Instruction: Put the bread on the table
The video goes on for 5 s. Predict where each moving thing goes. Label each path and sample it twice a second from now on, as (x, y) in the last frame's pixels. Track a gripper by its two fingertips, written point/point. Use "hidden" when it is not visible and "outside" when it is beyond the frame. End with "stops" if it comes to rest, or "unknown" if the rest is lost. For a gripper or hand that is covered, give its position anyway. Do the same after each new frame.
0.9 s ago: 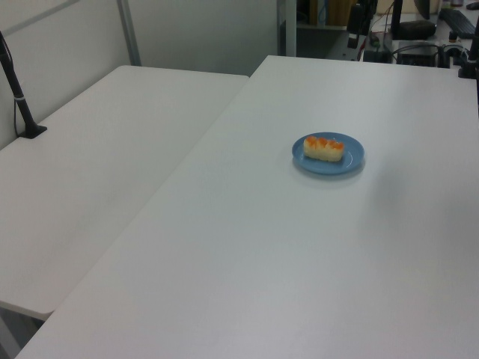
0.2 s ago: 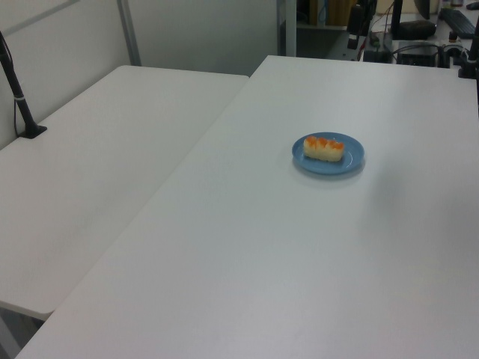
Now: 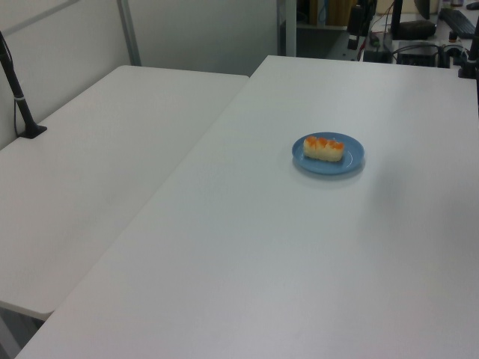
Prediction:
bread roll: (324, 149) (324, 149) (324, 149) (324, 149) (324, 149) (324, 149) (321, 147) (306, 122) (282, 121) (269, 137) (267, 143)
gripper: (362, 37)/(352, 49) (362, 38)/(352, 51) (363, 51)/(355, 65) (356, 79)/(349, 93) (339, 113)/(331, 128) (335, 136)/(327, 152) (333, 146)/(330, 153) (318, 116)/(315, 119) (286, 116)/(283, 119) (278, 140)/(275, 144) (278, 123)/(268, 136)

